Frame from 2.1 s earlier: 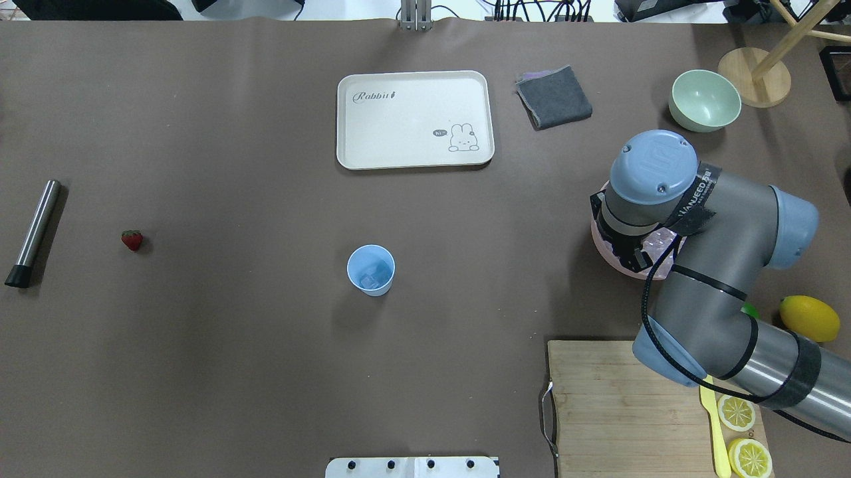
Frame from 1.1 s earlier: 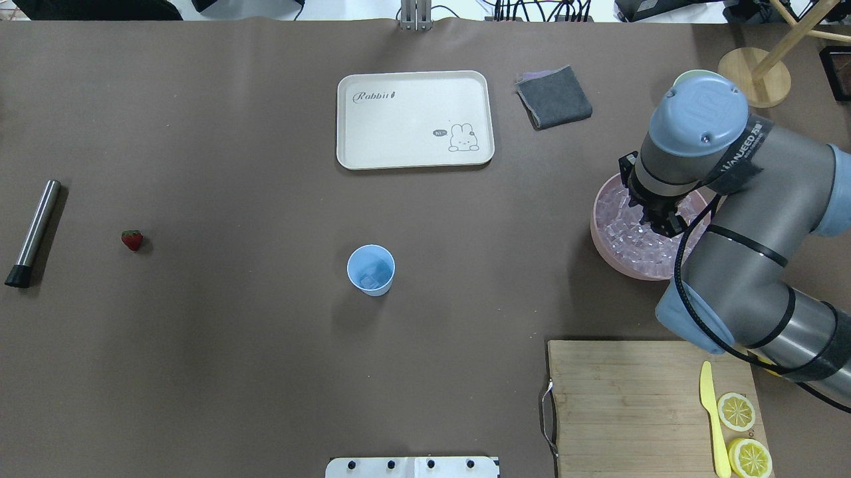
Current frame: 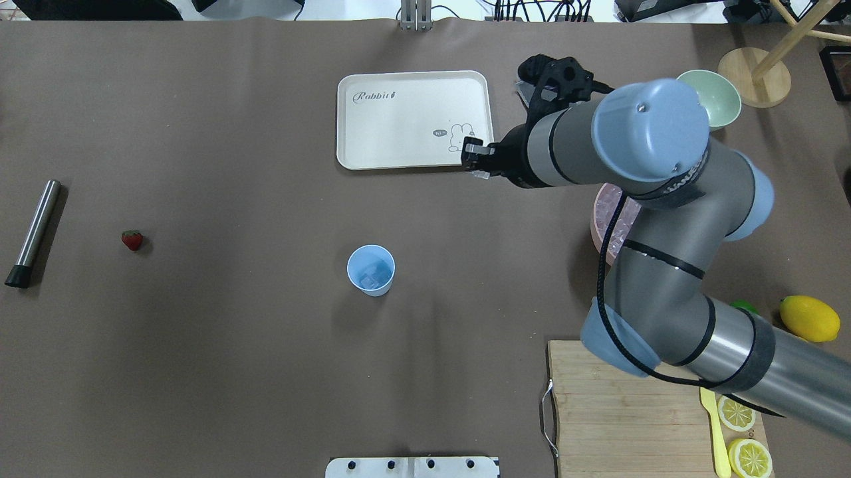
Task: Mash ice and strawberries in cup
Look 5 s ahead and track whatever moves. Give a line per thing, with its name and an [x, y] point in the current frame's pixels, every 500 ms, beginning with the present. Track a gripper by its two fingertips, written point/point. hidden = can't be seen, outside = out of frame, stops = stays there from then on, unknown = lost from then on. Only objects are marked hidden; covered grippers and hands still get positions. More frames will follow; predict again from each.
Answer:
clear ice cube: [480, 173] [424, 208] [362, 255] hidden hidden hidden [371, 268] stops
robot's left gripper: outside outside outside outside outside outside outside outside/[48, 180] [89, 213]/[137, 222] [115, 223]/[159, 233] [118, 231]/[159, 240]
robot's right gripper: [473, 164]/[490, 169] [399, 215]/[417, 214] [370, 238]/[388, 236] [364, 257]/[381, 254] [345, 264]/[377, 259] [342, 231]/[401, 226] [456, 140]/[514, 144] [592, 109]/[647, 113] [646, 109]/[700, 114] [662, 111]/[716, 116] [668, 109]/[722, 115]

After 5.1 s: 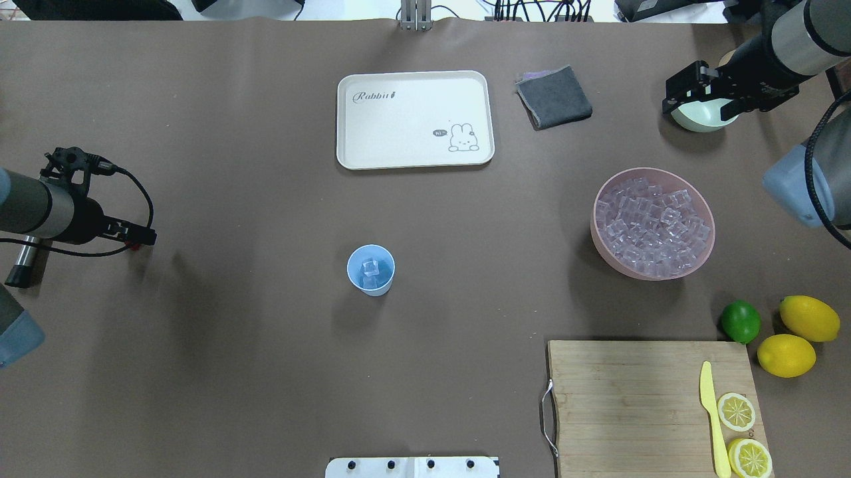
red strawberry: [133, 240] hidden hidden hidden hidden hidden hidden hidden [380, 279] stops
robot's left gripper: [118, 231]/[158, 240] [130, 235]/[153, 240] [135, 227]/[150, 231] [157, 189]/[172, 192] [266, 186]/[281, 186] [355, 243]/[371, 246] [374, 263]/[390, 266] [358, 259]/[395, 267] [267, 209]/[315, 218] [80, 150]/[135, 161] outside/[42, 188]

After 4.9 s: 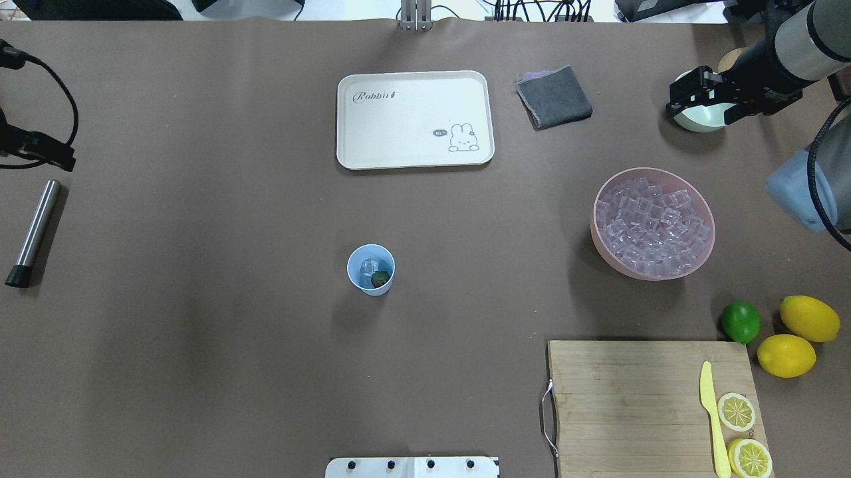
steel muddler with black tip: [35, 234] [35, 234] [35, 234] [35, 234] [35, 234] [35, 234] [35, 234] [34, 234] [32, 224] [44, 184] [71, 122]
robot's left gripper: outside/[48, 183] outside/[40, 203] [7, 197]/[55, 204] [15, 197]/[62, 202] [21, 199]/[67, 204] [30, 202]/[74, 207] [35, 205]/[73, 210] [48, 208]/[67, 211] [52, 197]/[65, 199] [50, 158]/[64, 160] [83, 87]/[98, 90]

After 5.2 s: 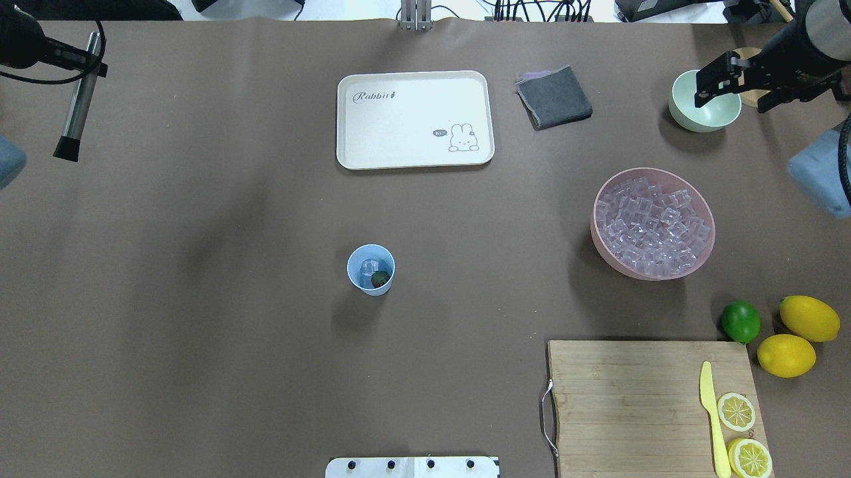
steel muddler with black tip: [81, 97] [136, 115] [191, 134] [245, 152] [282, 166] [311, 177] [325, 187] [355, 224] [369, 244] [371, 242] [372, 233]
robot's left gripper: [91, 67]/[106, 71] [149, 66]/[163, 73] [242, 123]/[254, 134] [262, 116]/[273, 127] [298, 130]/[307, 140] [320, 159]/[332, 169] [312, 151]/[327, 161] [354, 203]/[371, 213] [363, 217]/[380, 227] [356, 199]/[373, 209] [357, 184]/[374, 193]
robot's right gripper: [702, 102]/[761, 106] [816, 93]/outside outside outside outside outside stops

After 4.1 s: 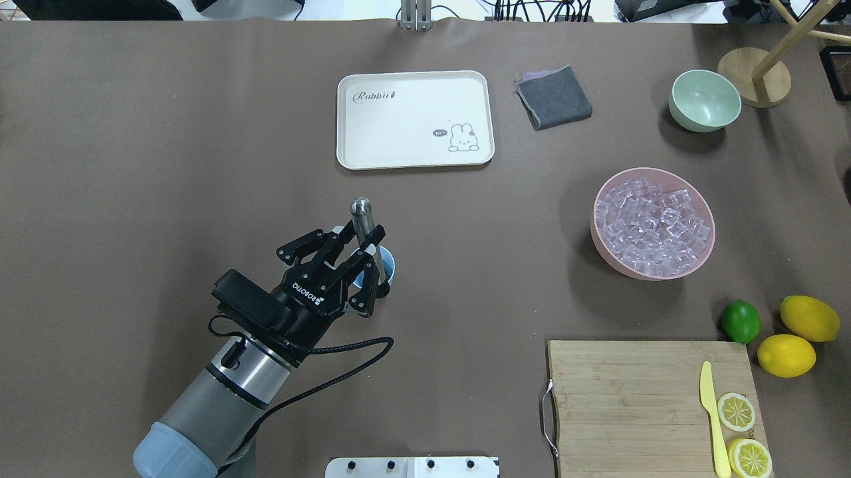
steel muddler with black tip: [371, 248] [371, 240] [372, 232] [373, 227] [373, 233] [370, 238] [369, 229] [370, 206] [368, 195] [369, 204] [369, 209]
robot's left gripper: [362, 216]/[379, 226] [353, 193]/[371, 202] [362, 185]/[379, 194] [366, 191]/[382, 199] [367, 197]/[383, 205] [364, 206]/[380, 214] [365, 202]/[381, 210] [364, 168]/[381, 178] [360, 164]/[377, 173] [362, 178]/[378, 187] [361, 183]/[377, 191]

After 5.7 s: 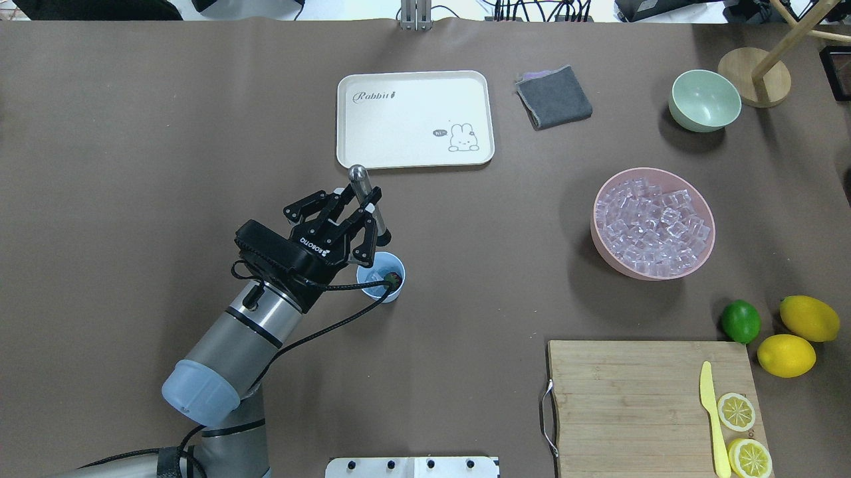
steel muddler with black tip: [370, 206] [372, 207] [371, 237] [375, 246] [372, 242] [362, 202] [348, 171] [193, 124] [37, 78] [0, 60] hidden
robot's left gripper: [362, 179]/[378, 188] [359, 186]/[375, 195] [362, 210]/[378, 219] [366, 221]/[382, 231] [366, 222]/[381, 231] [362, 194]/[378, 204] [311, 118]/[327, 128] [137, 59]/[152, 66] [23, 74]/[39, 77] outside/[1, 146] outside/[14, 185]

